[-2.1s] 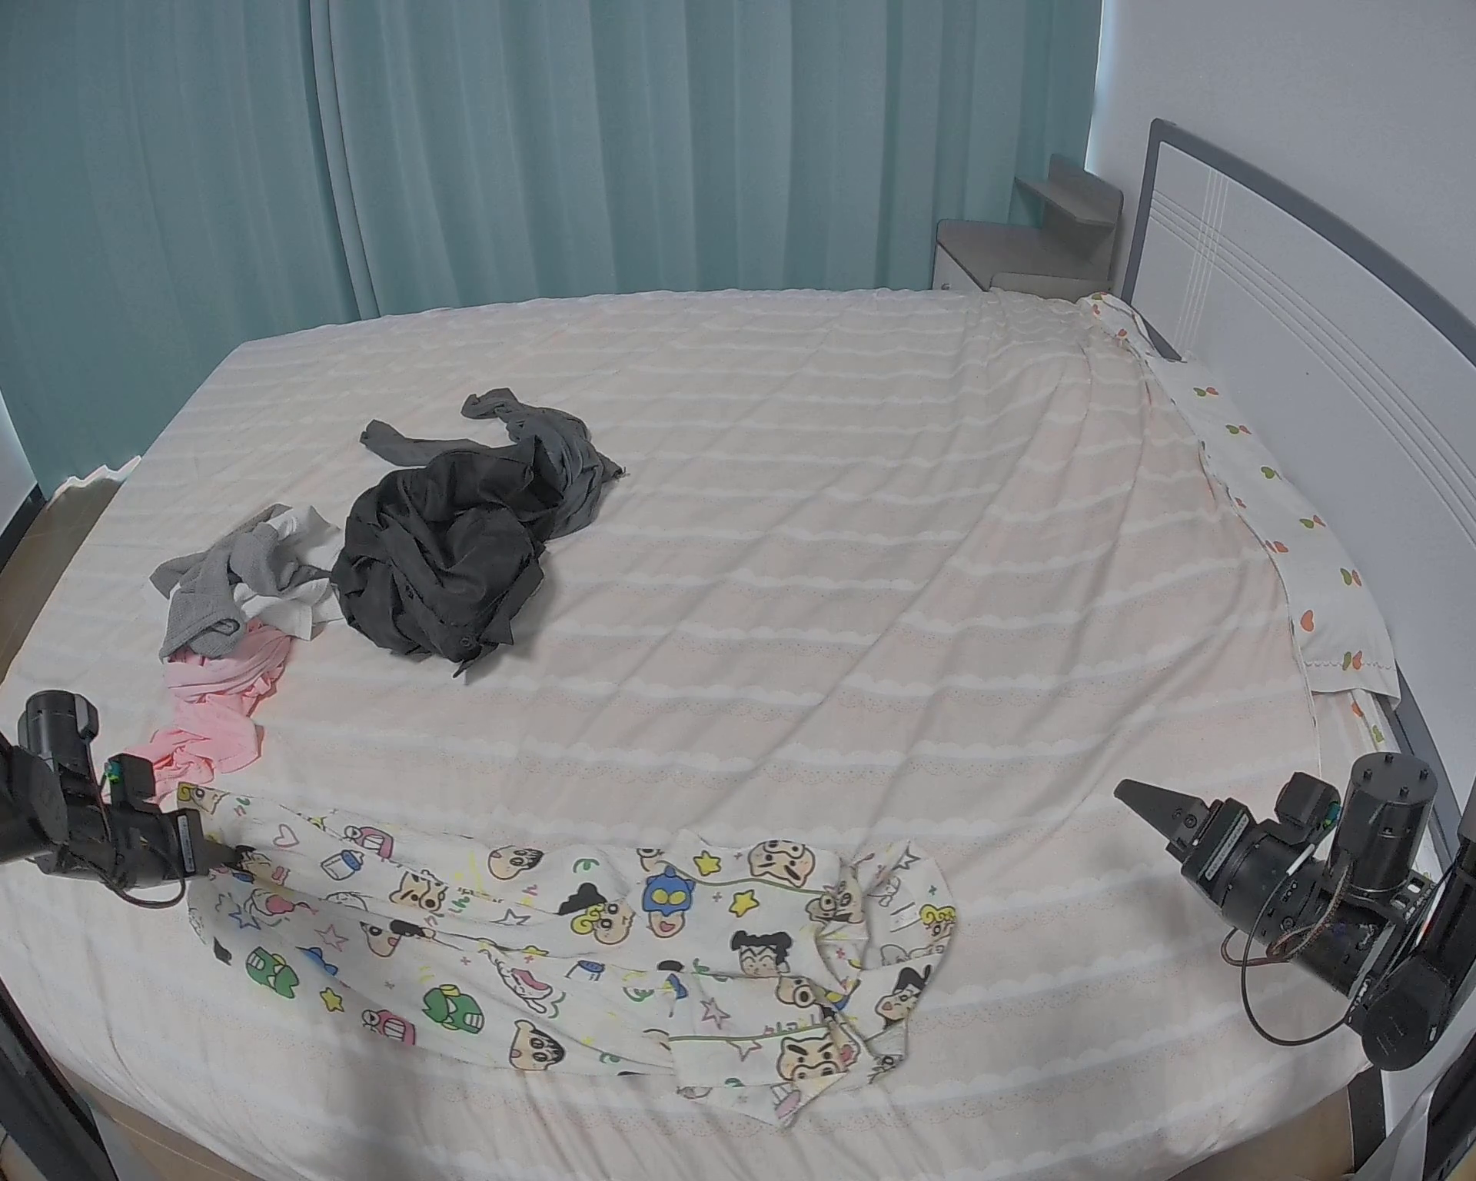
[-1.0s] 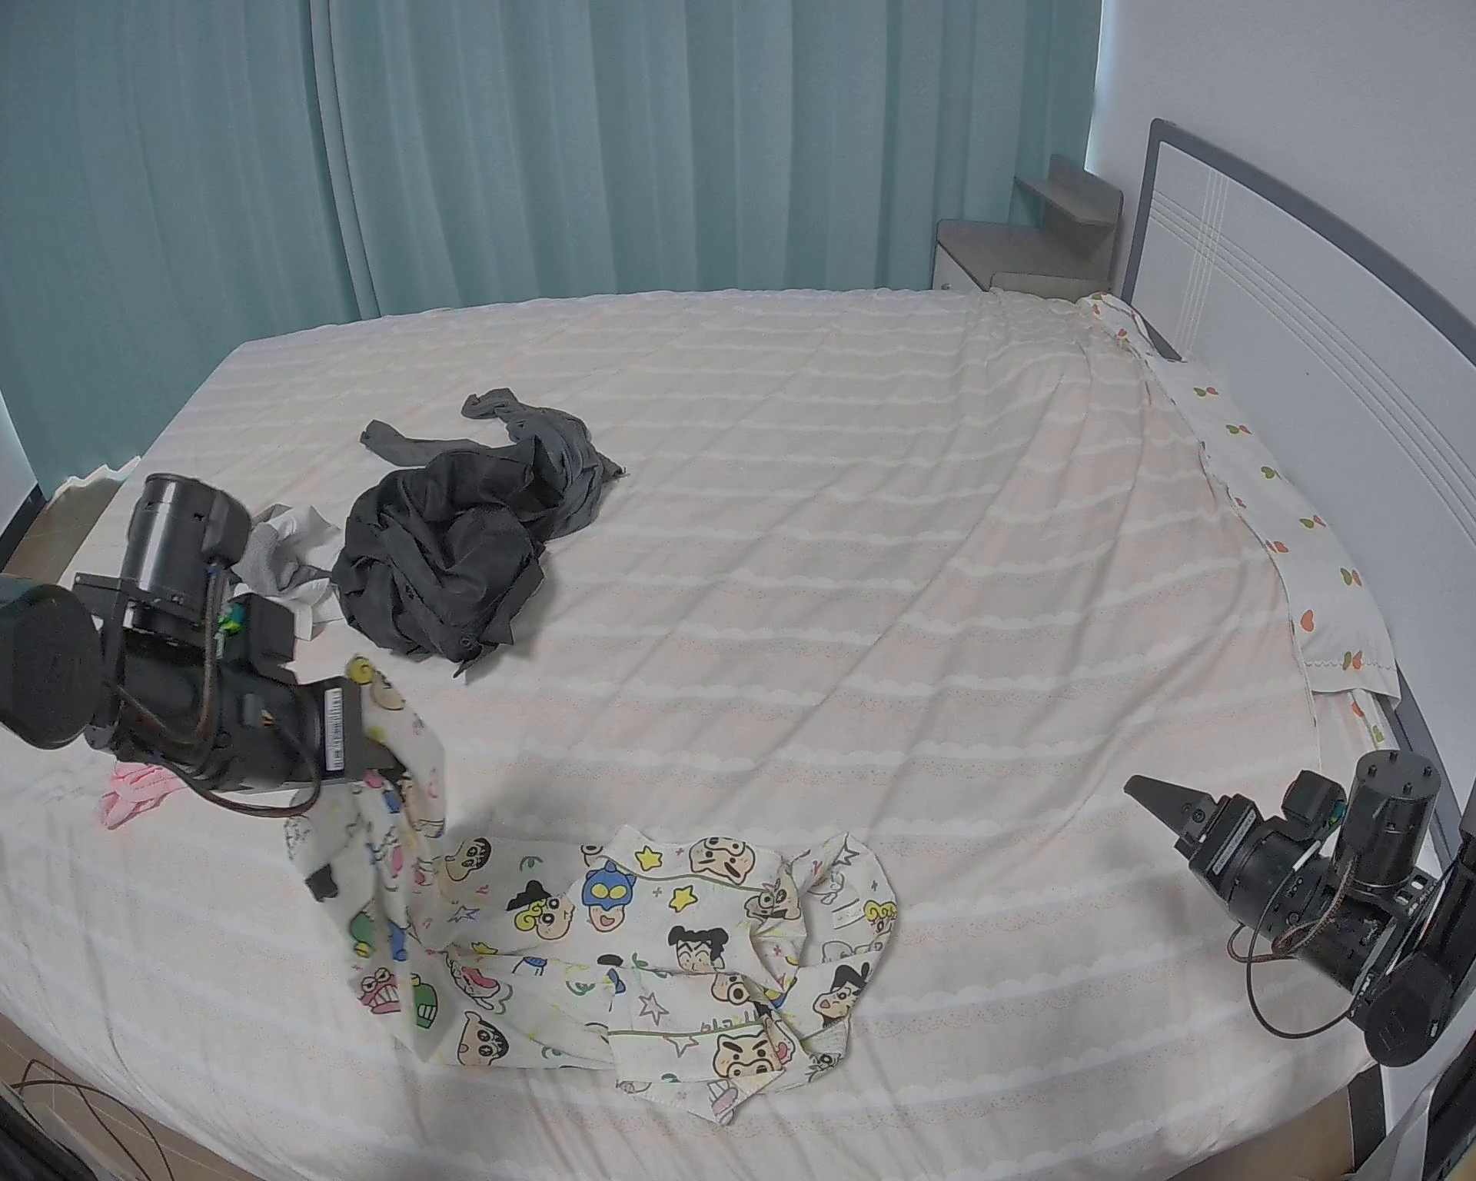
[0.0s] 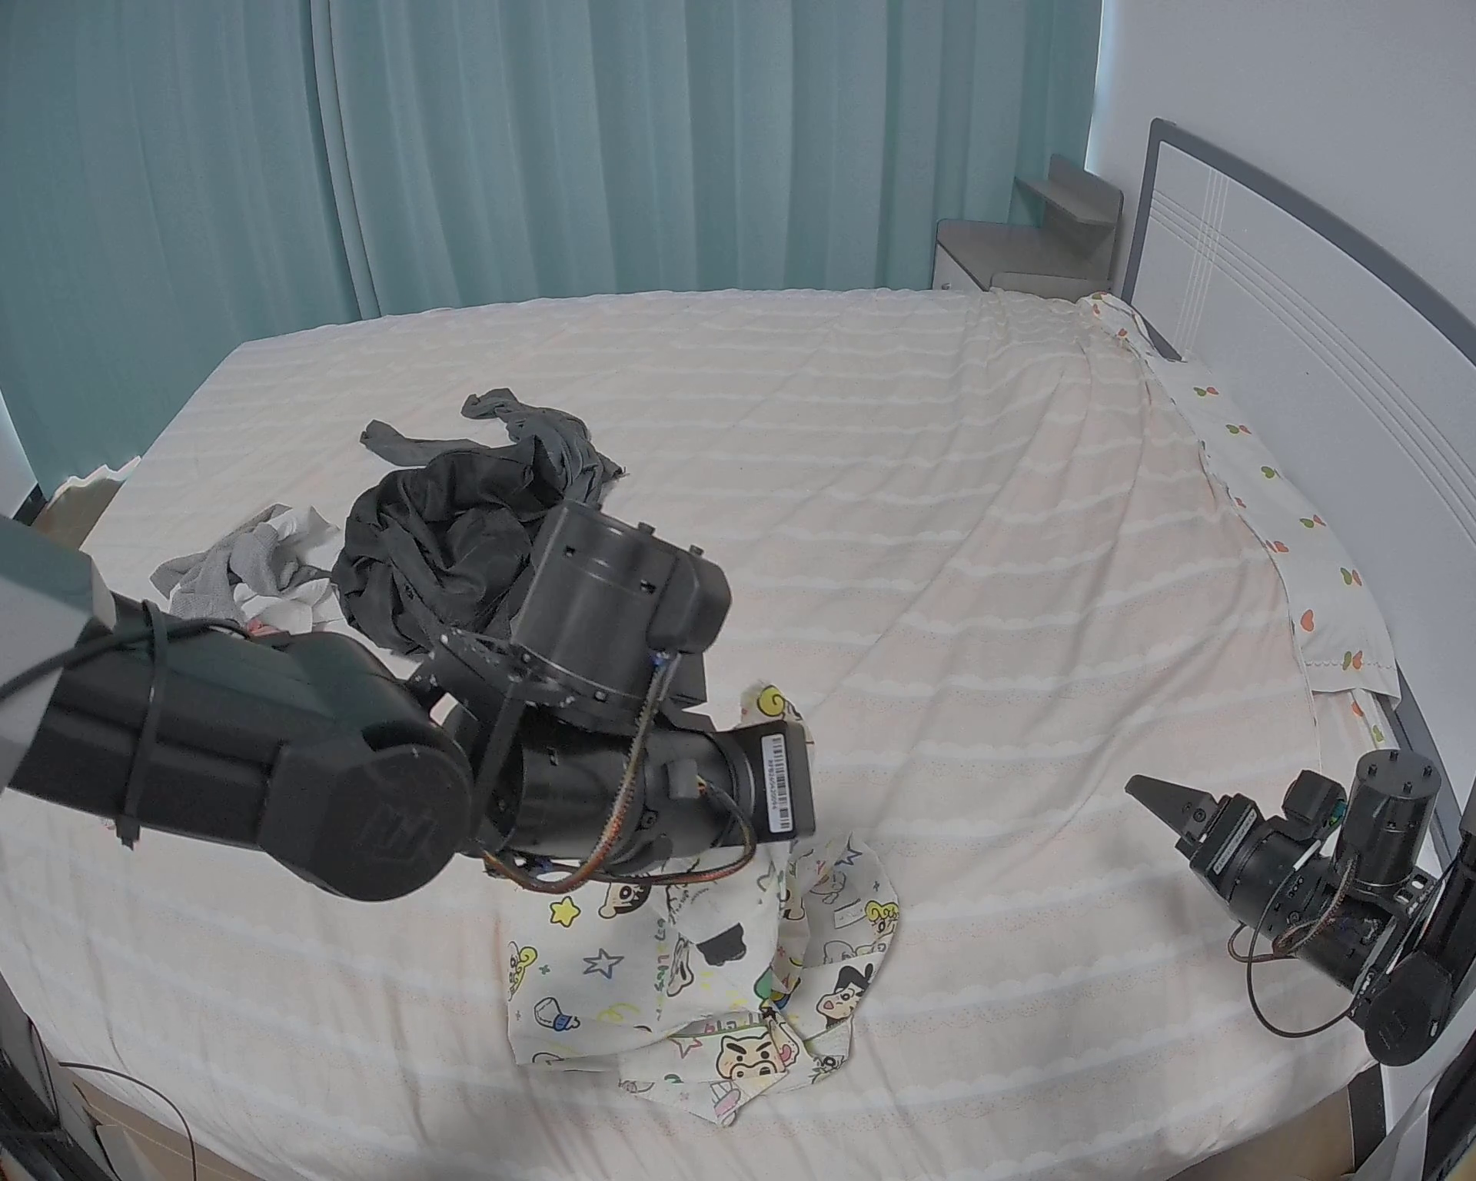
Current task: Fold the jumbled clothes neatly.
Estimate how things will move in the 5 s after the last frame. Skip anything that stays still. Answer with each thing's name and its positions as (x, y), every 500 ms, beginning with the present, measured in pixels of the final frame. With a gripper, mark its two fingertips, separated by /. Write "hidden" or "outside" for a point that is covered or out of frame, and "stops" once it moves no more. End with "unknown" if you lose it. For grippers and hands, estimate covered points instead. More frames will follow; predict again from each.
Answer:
white cartoon-print garment: (699, 946) (714, 947) (736, 950) stops
robot's left gripper: (784, 789)/(793, 788) (802, 820)/(864, 811) (733, 792)/(878, 765) (528, 926)/(658, 908) (462, 972)/(556, 942) (442, 972)/(526, 935) stops
robot's right gripper: (1137, 773)/(1183, 831) (1137, 774)/(1183, 832) (1132, 778)/(1179, 836) (1059, 812)/(1117, 853) (905, 836)/(987, 856) (851, 824)/(935, 839) (850, 854)/(887, 859) (907, 848)/(911, 849) (875, 851)/(950, 858) (874, 935)/(955, 927) (848, 994)/(931, 978)

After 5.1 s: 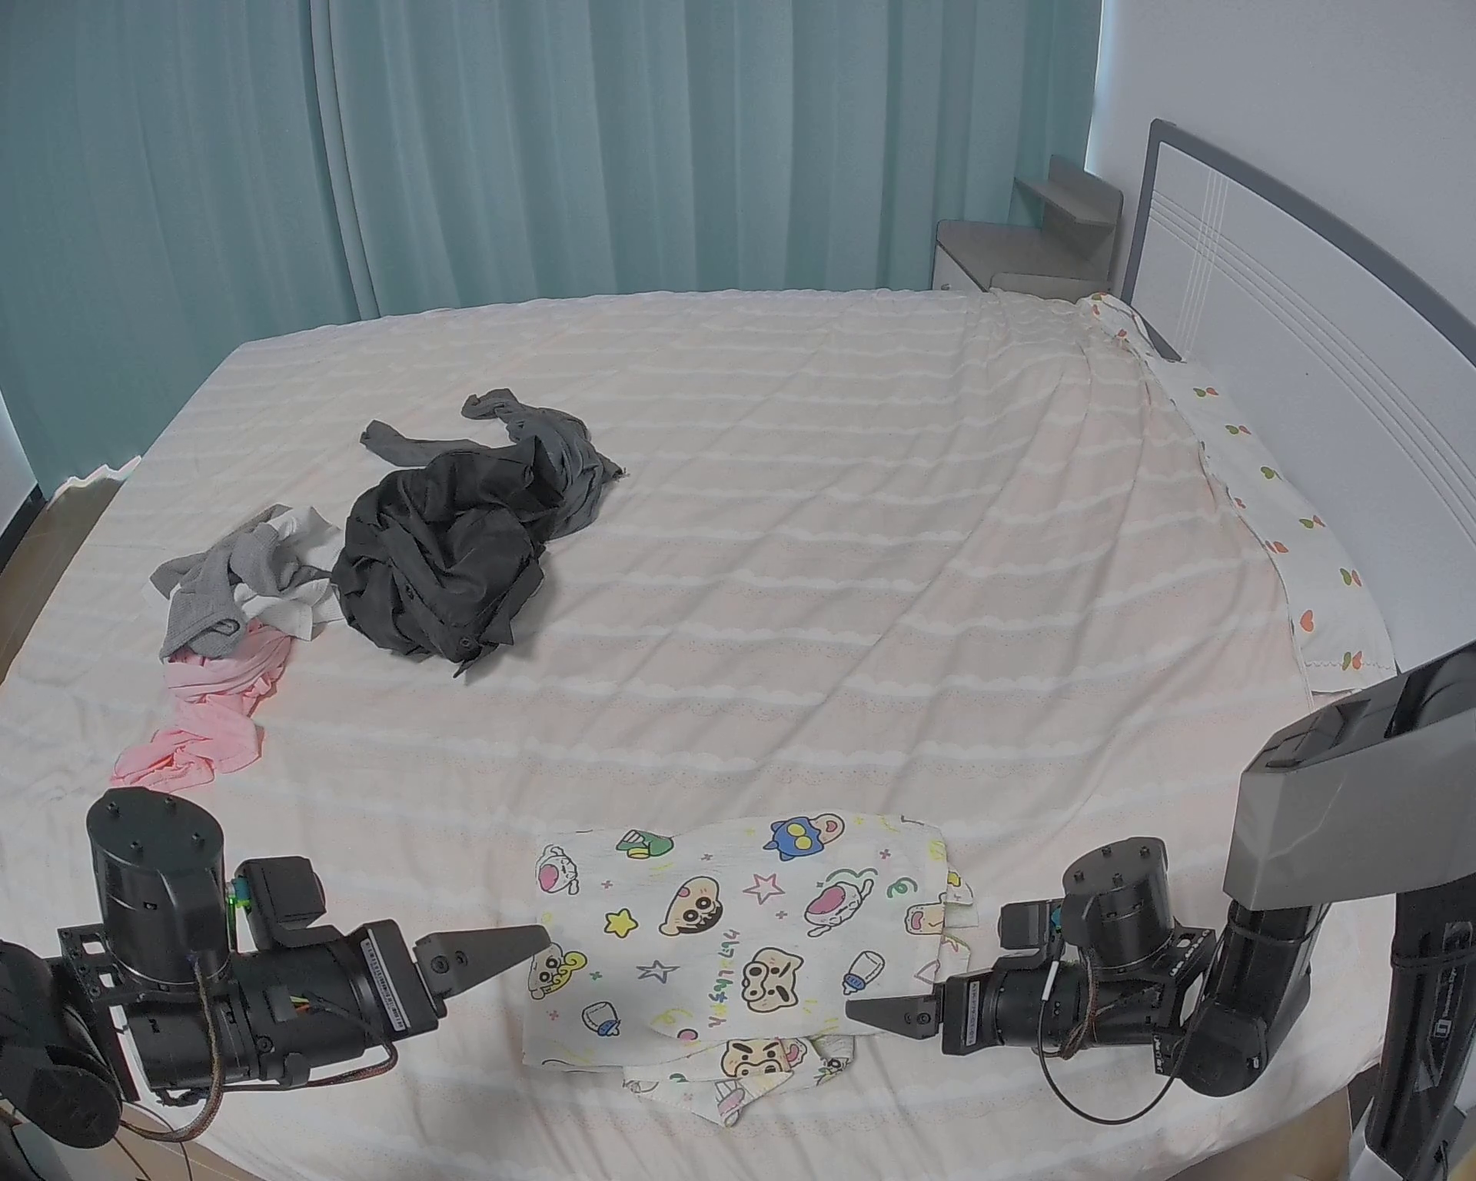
white cartoon-print garment: (745, 948) (745, 931) (745, 911) stops
robot's left gripper: (450, 977)/(535, 938) (453, 967)/(535, 923) (452, 971)/(535, 928) (453, 972)/(536, 930) (452, 972)/(535, 929) (452, 972)/(535, 929) (450, 970)/(533, 927) (454, 969)/(541, 925) (441, 940)/(534, 930) (495, 924)/(583, 913) (543, 923)/(624, 908)
robot's right gripper: (849, 995)/(931, 979) (847, 998)/(929, 982) (838, 972)/(917, 955) (831, 971)/(896, 957) (887, 979)/(890, 978) (922, 990)/(925, 989) (952, 1004)/(955, 1003) (941, 980)/(977, 973) (902, 929)/(969, 929) (892, 888)/(960, 894) (896, 892)/(963, 896)

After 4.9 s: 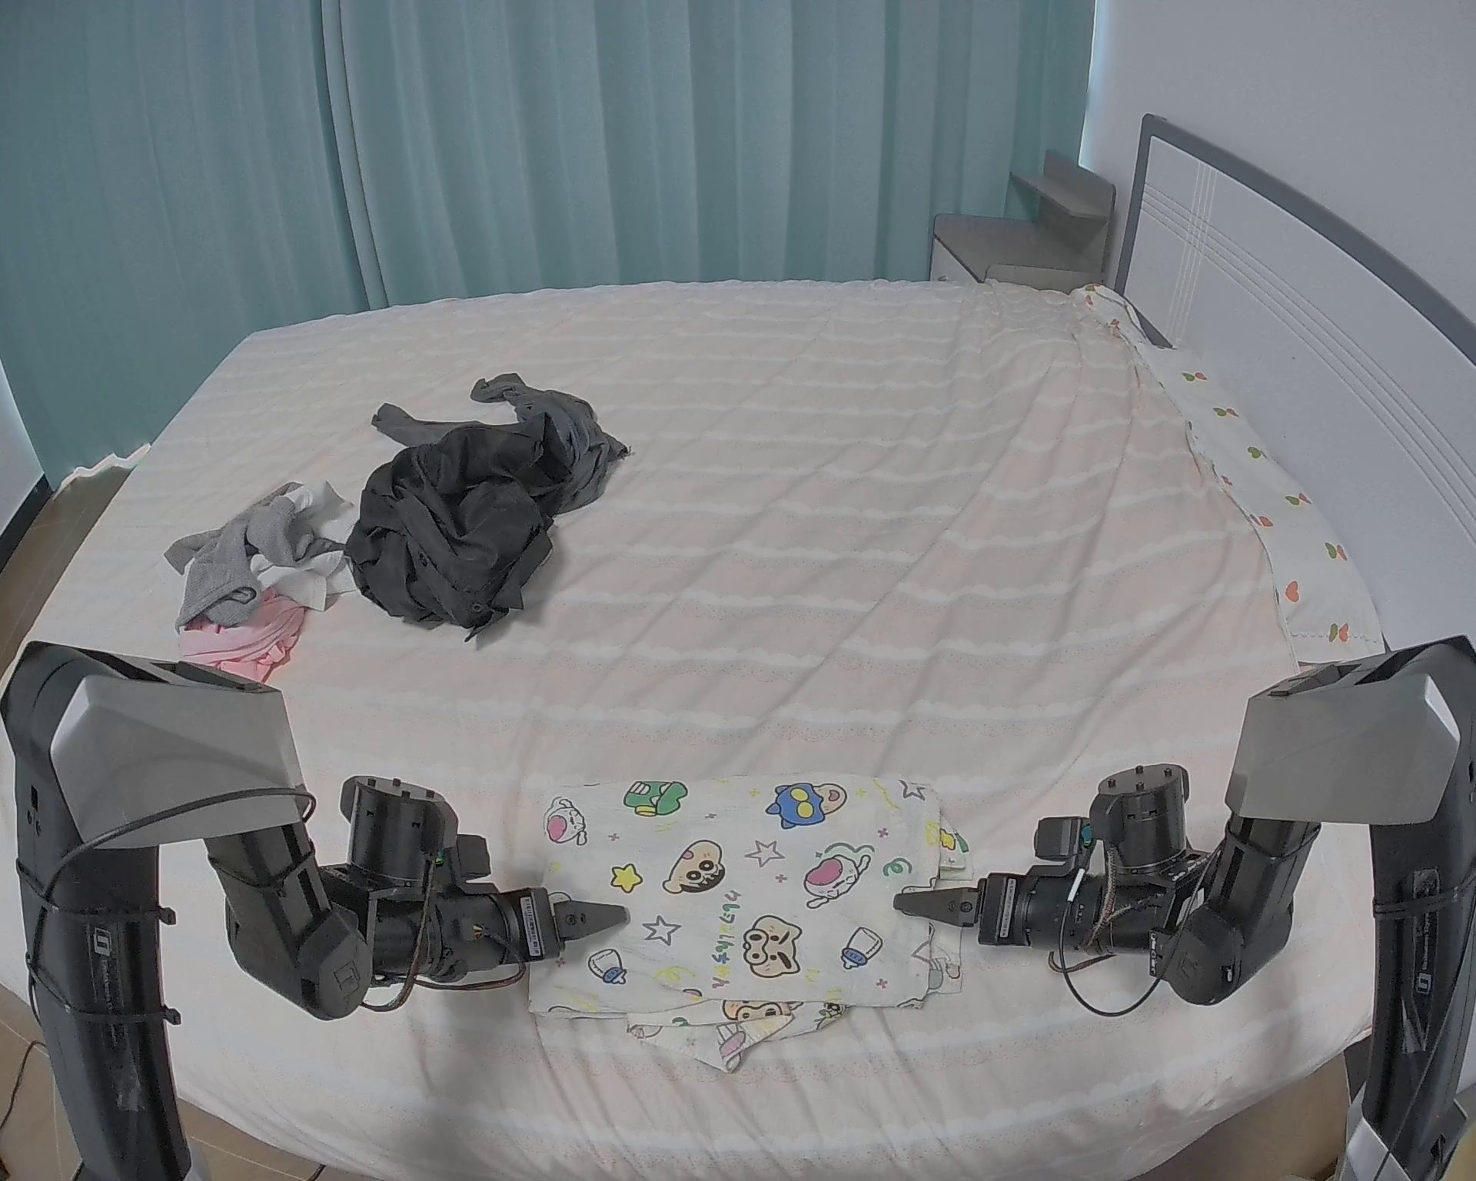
white cartoon-print garment: (747, 907) (748, 904) (750, 901) (750, 900) (741, 900) (732, 899) (724, 895) (713, 890) (708, 889) (703, 894) (705, 905)
robot's left gripper: (536, 924)/(618, 909) (573, 911)/(652, 887) (584, 897)/(662, 866) (600, 891)/(656, 870) (625, 893)/(631, 891) (615, 868)/(621, 865) (606, 863)/(612, 860) (596, 859)/(602, 857) (594, 861)/(599, 859) (589, 866)/(595, 863) (589, 885)/(595, 882)
robot's right gripper: (897, 890)/(964, 895) (872, 907)/(934, 904) (828, 904)/(896, 901) (806, 888)/(867, 888) (834, 894)/(839, 894) (821, 897)/(826, 897) (814, 893)/(819, 893) (795, 887)/(800, 887) (787, 882)/(792, 882) (782, 890)/(787, 890) (788, 902)/(793, 902)

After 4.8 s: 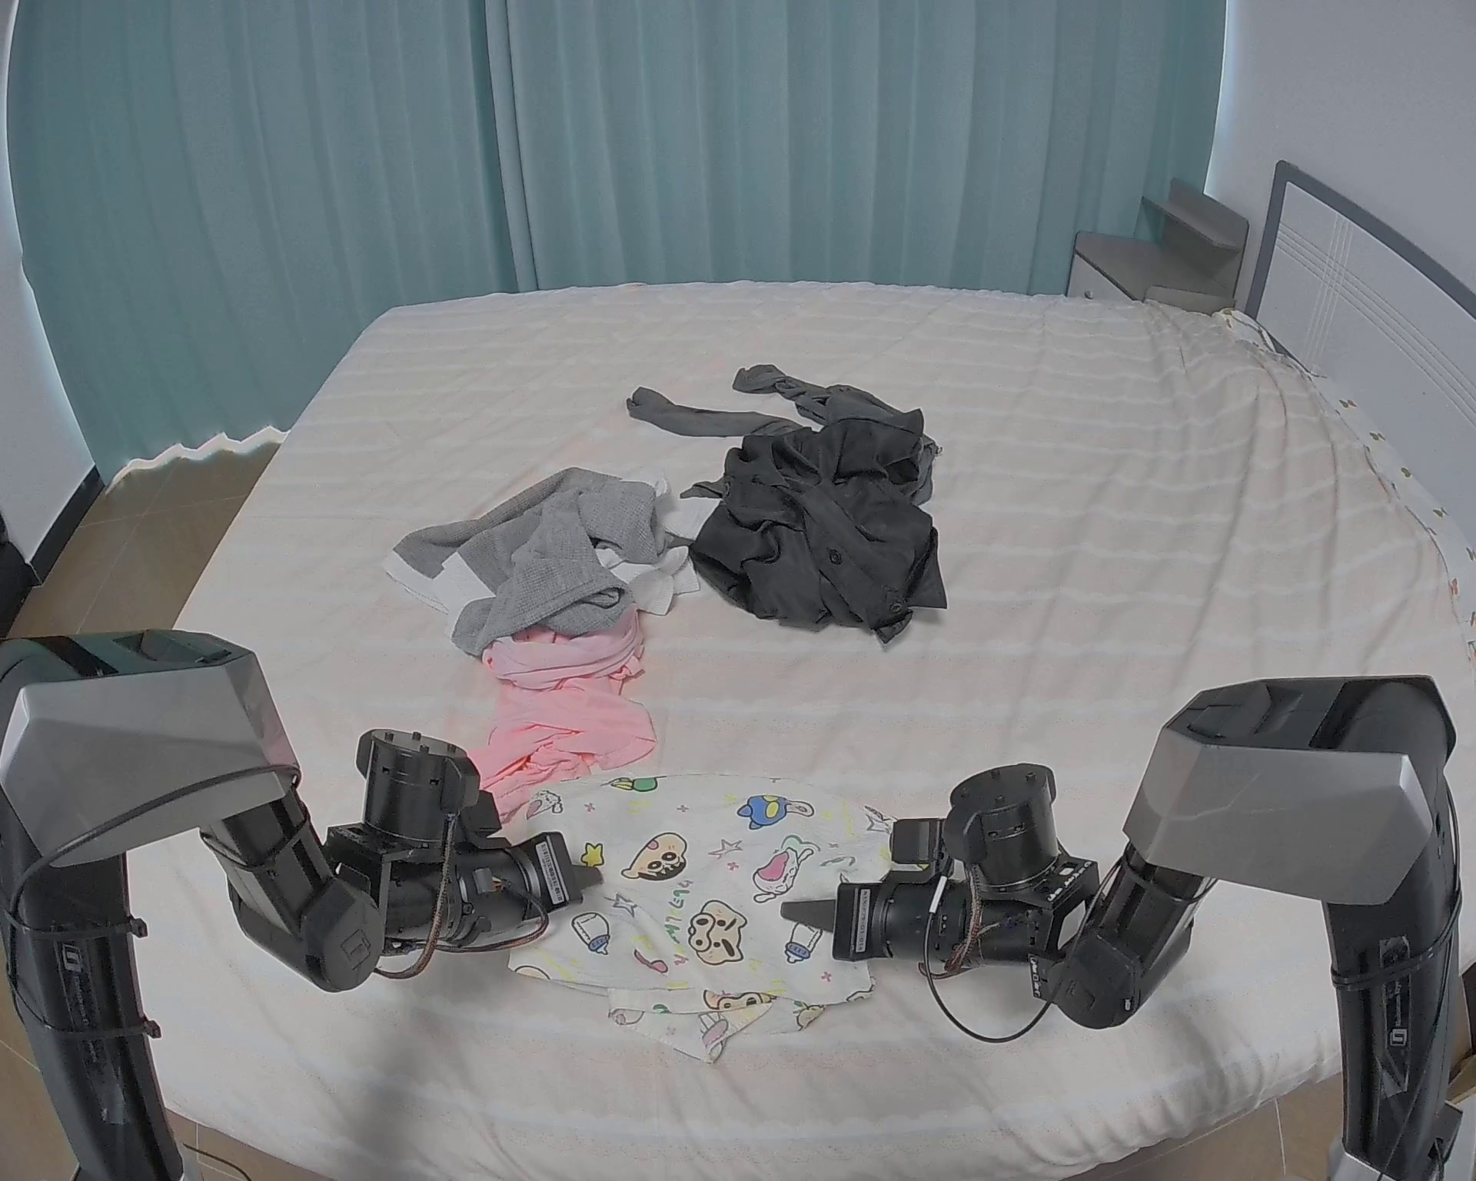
robot's left gripper: (588, 874)/(594, 871) (584, 903)/(590, 901) (567, 921)/(587, 914) (492, 893)/(574, 857) (522, 861)/(599, 806) (579, 906)/(660, 849) (567, 970)/(651, 917) (536, 923)/(618, 862) (369, 847)/(455, 785) (107, 848)/(159, 791) outside/(19, 955)
robot's right gripper: (785, 896)/(790, 896) (799, 914)/(804, 913) (803, 927)/(835, 926) (838, 886)/(922, 890) (804, 815)/(898, 815) (688, 920)/(785, 915) (715, 977)/(812, 969) (767, 941)/(868, 935) (1022, 807)/(1119, 817) (1336, 777)/(1400, 801) (1448, 890)/outside

